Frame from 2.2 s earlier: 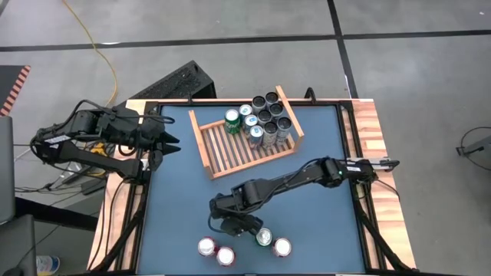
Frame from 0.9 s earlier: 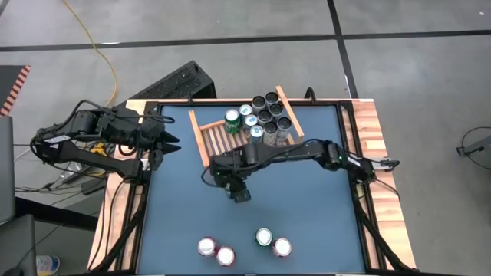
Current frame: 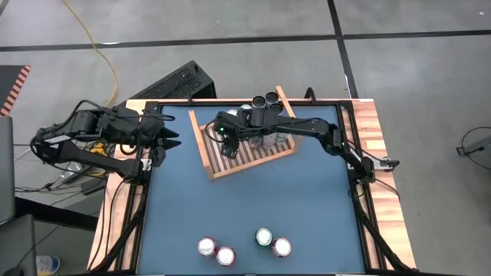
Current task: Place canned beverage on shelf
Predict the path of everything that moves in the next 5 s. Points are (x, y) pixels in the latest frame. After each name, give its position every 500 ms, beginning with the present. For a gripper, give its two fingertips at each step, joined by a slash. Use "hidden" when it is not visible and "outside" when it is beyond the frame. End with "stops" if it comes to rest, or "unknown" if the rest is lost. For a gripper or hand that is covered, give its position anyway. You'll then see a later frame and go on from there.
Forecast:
robot's right gripper: (227, 140)/(231, 131) (233, 137)/(237, 128) (235, 133)/(240, 125) (234, 136)/(239, 127) (232, 137)/(237, 126) (231, 135)/(236, 125) (230, 128)/(235, 117) (230, 144)/(231, 144) (237, 140)/(237, 140) (236, 140)/(236, 140) (258, 181)/(258, 174)

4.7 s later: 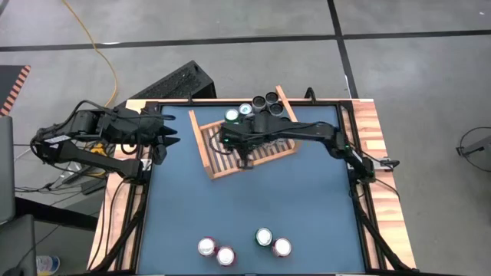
robot's left gripper: (178, 133)/(181, 139) (179, 137)/(181, 143) (181, 137)/(183, 143) (190, 141)/(192, 147) stops
robot's right gripper: (240, 146)/(240, 146) (267, 210)/(264, 194) (272, 233)/(260, 215) (273, 242)/(258, 228) (272, 243)/(258, 228) (271, 241)/(258, 225) (263, 242)/(251, 226) (264, 243)/(251, 228) (265, 241)/(256, 230) (261, 229)/(255, 222) (252, 196)/(248, 187)

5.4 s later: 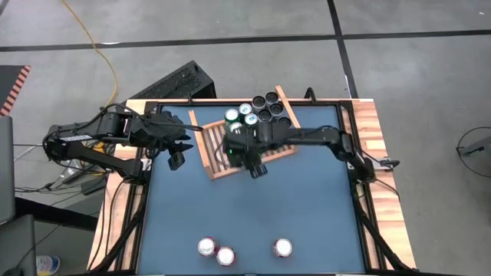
robot's left gripper: (192, 139)/(194, 146) (192, 137)/(194, 144) (190, 132)/(193, 139) (190, 131)/(193, 138) (190, 131)/(193, 138) (190, 132)/(193, 138) (190, 132)/(193, 138) (187, 133)/(190, 140) stops
robot's right gripper: (246, 160)/(243, 152) (243, 146)/(240, 137) (246, 145)/(242, 137) (243, 147)/(239, 139) (243, 148)/(238, 137) (242, 149)/(238, 138) (242, 147)/(237, 136) (246, 163)/(242, 157) (247, 166)/(246, 165) (244, 155)/(244, 155) (244, 152)/(244, 152)

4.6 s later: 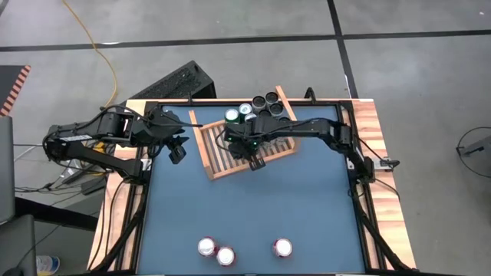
robot's left gripper: (186, 131)/(190, 138) (186, 130)/(189, 136) (187, 130)/(190, 136) (186, 128)/(190, 134) (185, 127)/(189, 132) (201, 130)/(204, 135) (228, 133)/(228, 133) (229, 133)/(229, 133) (220, 141)/(220, 141) (229, 141)/(229, 141) (223, 139)/(223, 139)
robot's right gripper: (244, 153)/(244, 153) (246, 153)/(246, 153) (224, 135)/(224, 135) (223, 139)/(223, 139) (227, 133)/(227, 133) (236, 127)/(236, 127) (285, 104)/(285, 104) (293, 114)/(293, 114) stops

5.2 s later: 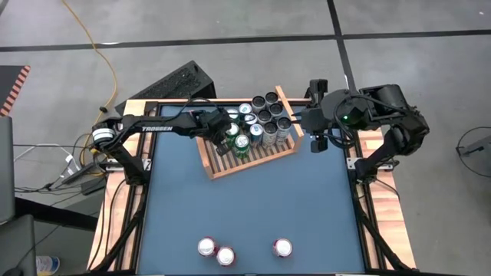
robot's left gripper: (224, 136)/(224, 136) (227, 139)/(227, 139) (222, 131)/(222, 131) (215, 136)/(215, 136) (209, 143)/(210, 148) (206, 148)/(207, 154) (205, 148)/(206, 154) stops
robot's right gripper: (292, 115)/(292, 115) (292, 115)/(292, 115) (289, 136)/(289, 136) (295, 204)/(294, 201) (280, 241)/(287, 225) (279, 254)/(288, 238) (276, 250)/(285, 235) (282, 249)/(292, 233) (282, 251)/(292, 235) (281, 251)/(291, 235) (286, 247)/(292, 236)

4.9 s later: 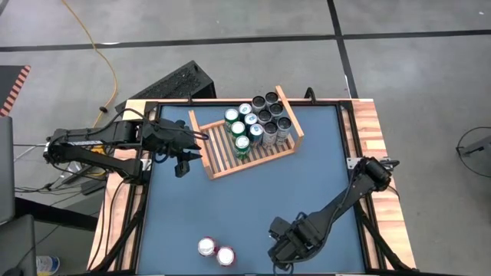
red soda can: hidden hidden hidden hidden (268, 239) (267, 238) (265, 236) (253, 228) (234, 198) (226, 165) (224, 159)
robot's left gripper: (202, 150)/(203, 156) (202, 149)/(203, 156) (202, 149)/(203, 156) (202, 149)/(203, 155) (207, 161)/(207, 167) (208, 165)/(207, 172) (208, 166)/(207, 172) (208, 166)/(208, 172) (204, 157)/(204, 163) (198, 145)/(199, 152) (198, 143)/(199, 149)
robot's right gripper: (285, 248)/(293, 235) (285, 240)/(287, 235) (276, 225)/(279, 220) (271, 218)/(272, 215) (274, 232)/(273, 227) (275, 239)/(267, 222) (274, 241)/(266, 225) (268, 230)/(266, 222) (240, 200)/(242, 193) (228, 163)/(234, 157) (221, 161)/(227, 156)

